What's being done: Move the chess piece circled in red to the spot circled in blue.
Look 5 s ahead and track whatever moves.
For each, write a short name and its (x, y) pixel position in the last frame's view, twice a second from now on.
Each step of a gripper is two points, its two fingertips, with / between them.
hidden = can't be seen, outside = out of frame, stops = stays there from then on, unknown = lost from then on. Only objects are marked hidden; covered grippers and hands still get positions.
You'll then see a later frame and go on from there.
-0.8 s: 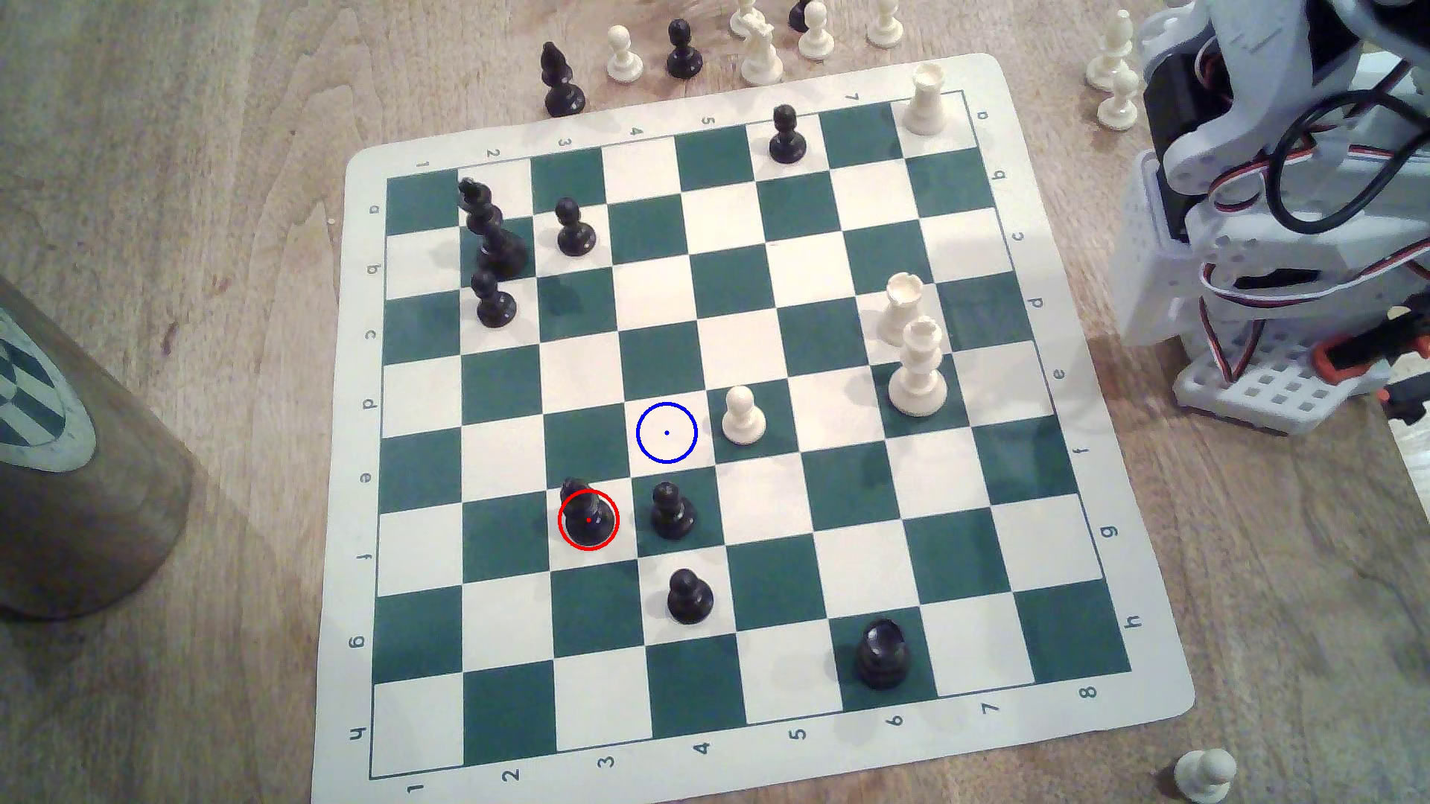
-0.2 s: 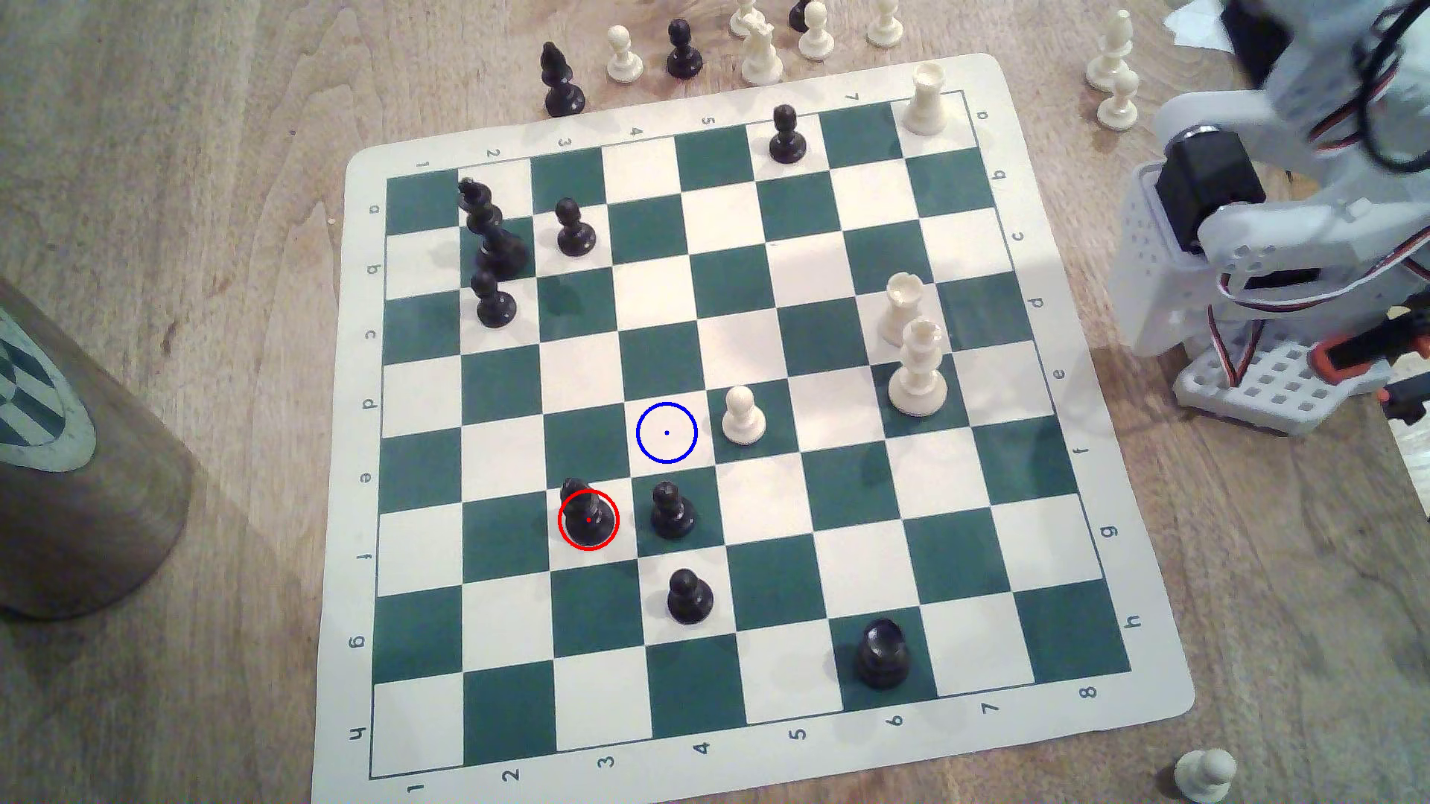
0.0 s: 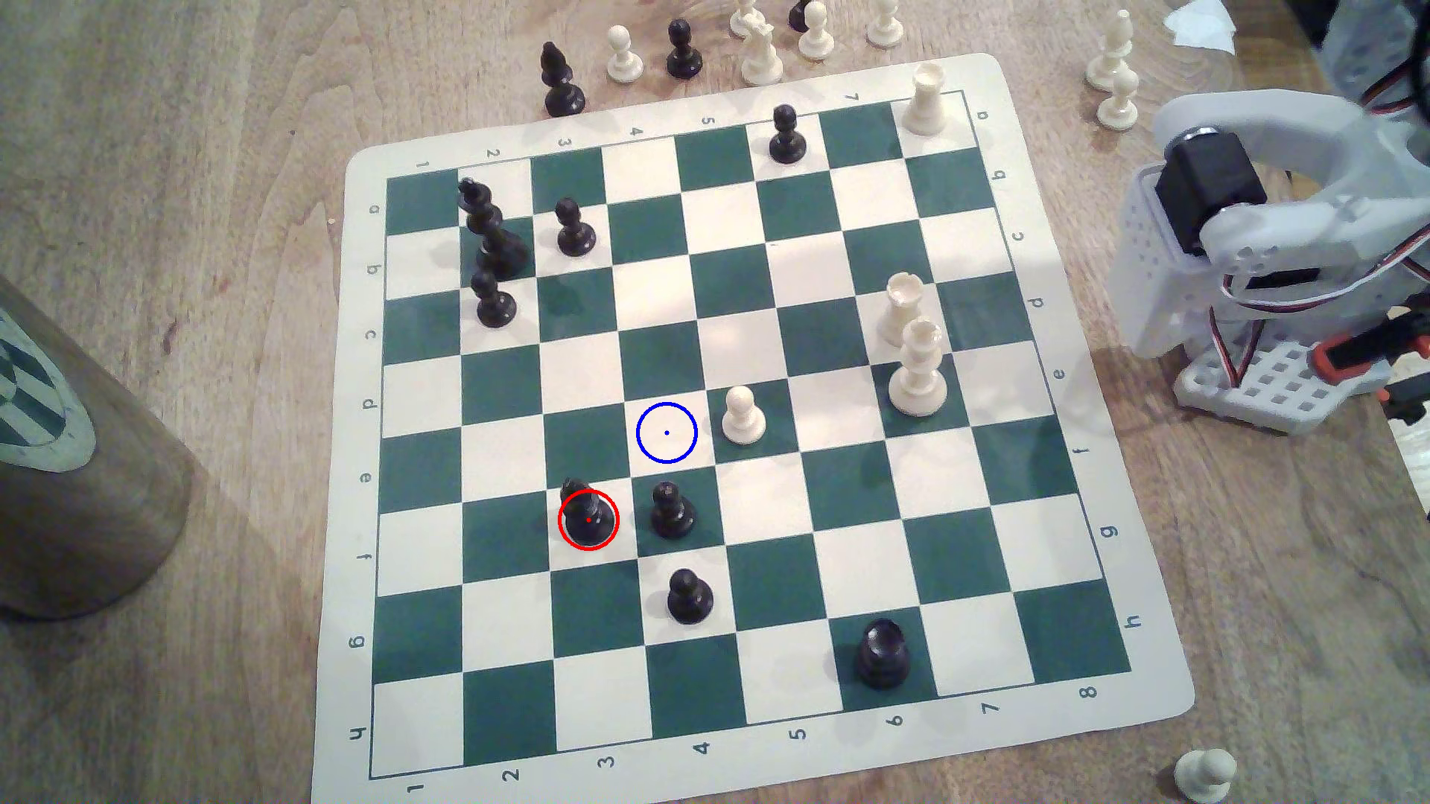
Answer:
black chess bishop: (585, 511) (585, 511) (585, 511) (585, 511) (585, 511) (585, 511) (585, 511) (585, 511) (584, 511) (565, 497) (540, 457)
white gripper with red tips: outside outside (804, 252)/(786, 232) (740, 402)/(729, 384) (601, 486)/(601, 456) (574, 512)/(573, 472) (580, 529)/(573, 482) (586, 546)/(574, 492) (581, 533)/(573, 495) (557, 502)/(555, 479) (531, 457)/(533, 437)

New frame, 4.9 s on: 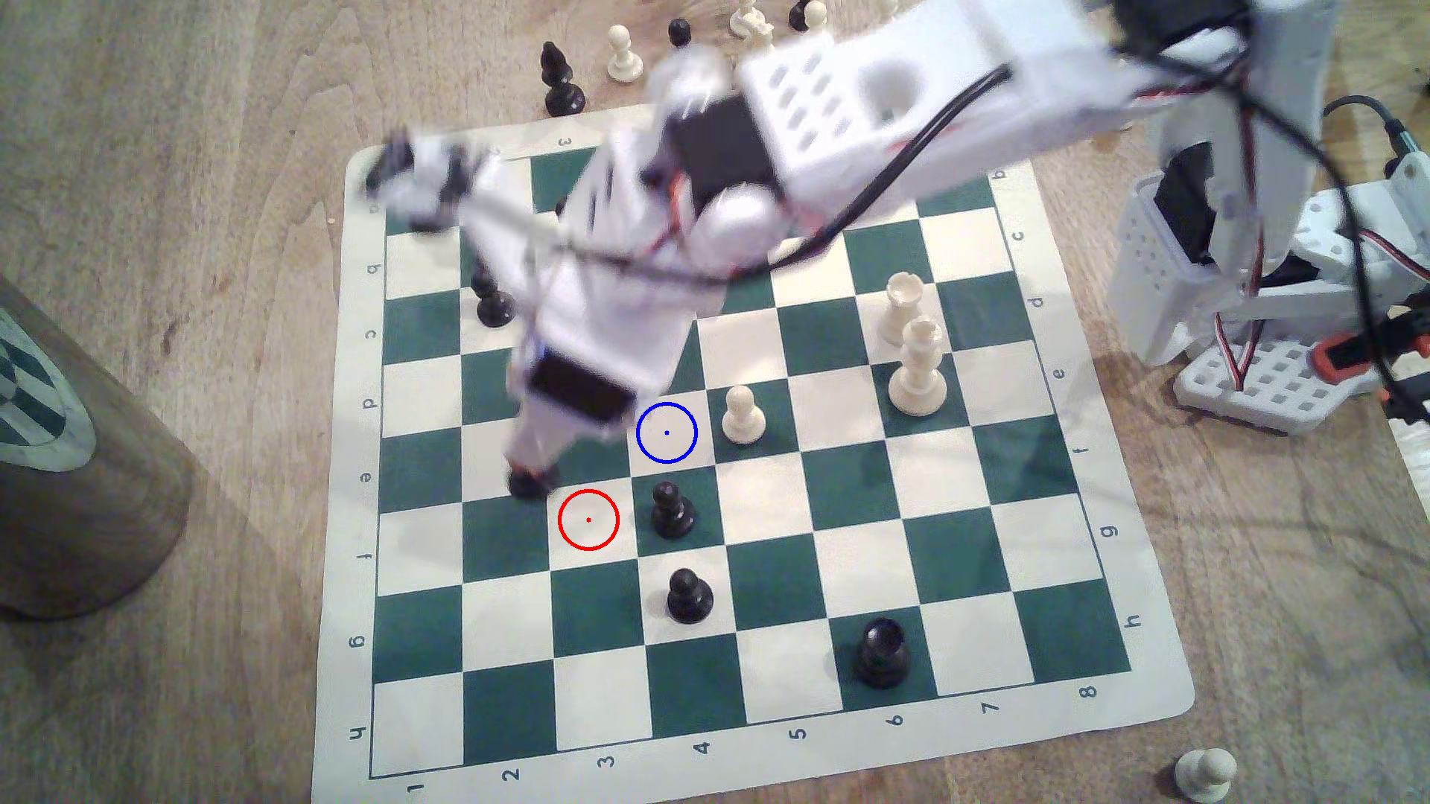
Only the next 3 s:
black chess bishop: (527, 467) (591, 420) (655, 373) (678, 412) (676, 430) stops
white gripper with red tips: (518, 467)/(521, 447) (582, 420)/(584, 400) (646, 373)/(648, 353) (663, 420)/(667, 398) (660, 441)/(667, 417) (653, 452)/(664, 419) (646, 462)/(661, 418)

